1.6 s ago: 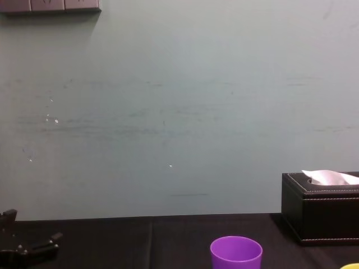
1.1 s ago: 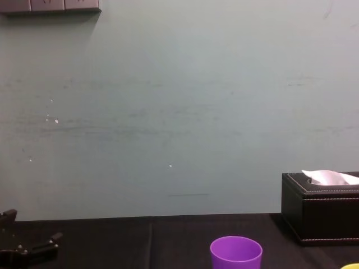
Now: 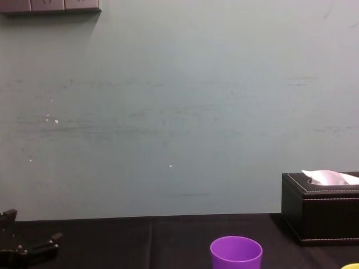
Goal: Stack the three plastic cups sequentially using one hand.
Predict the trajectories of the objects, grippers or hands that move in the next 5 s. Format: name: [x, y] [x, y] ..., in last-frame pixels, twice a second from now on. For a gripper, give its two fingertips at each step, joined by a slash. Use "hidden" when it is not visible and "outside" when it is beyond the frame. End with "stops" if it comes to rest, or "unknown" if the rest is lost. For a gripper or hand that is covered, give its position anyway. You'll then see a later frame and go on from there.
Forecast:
yellow plastic cup: [358, 268] [358, 268] [358, 268] [342, 237] [305, 197] [275, 188] [254, 193] [247, 203] [242, 213] [238, 219] [235, 226]
right gripper: outside outside outside [315, 233]/[349, 219] [277, 189]/[309, 180] [247, 181]/[279, 172] [227, 187]/[257, 176] [220, 198]/[250, 184] [215, 211]/[245, 194] [213, 218]/[242, 200] [210, 226]/[239, 206]

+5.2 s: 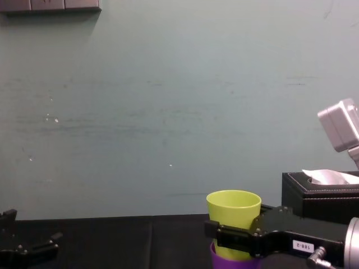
yellow plastic cup: [234, 228] [231, 234] [233, 246] [236, 262] stops
right gripper: [209, 229]/[238, 208] [206, 235]/[235, 215] [204, 238]/[235, 216] [203, 238]/[236, 215] [212, 222]/[246, 199] [249, 233]/[282, 206] outside outside outside outside outside

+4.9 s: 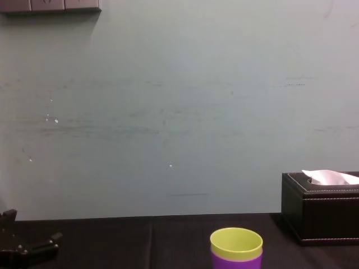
blue plastic cup: hidden hidden hidden hidden hidden [252, 256] [241, 213] [238, 198] [236, 204] [234, 212] [233, 220]
right gripper: outside outside outside outside outside [231, 254]/[258, 223] [221, 208]/[245, 187] [219, 193]/[240, 175] [218, 200]/[238, 181] [215, 209]/[235, 189] [214, 216]/[234, 195]

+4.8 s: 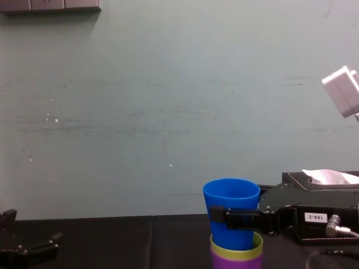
blue plastic cup: [232, 217] [234, 223] [235, 232] [236, 244] [237, 255] stops
right gripper: [213, 214]/[233, 193] [216, 220]/[236, 199] [218, 222]/[240, 200] [221, 222]/[245, 199] [223, 222]/[249, 198] [254, 207]/[286, 190] [279, 218]/[321, 202] [285, 242]/[329, 226] [284, 246]/[328, 230] stops

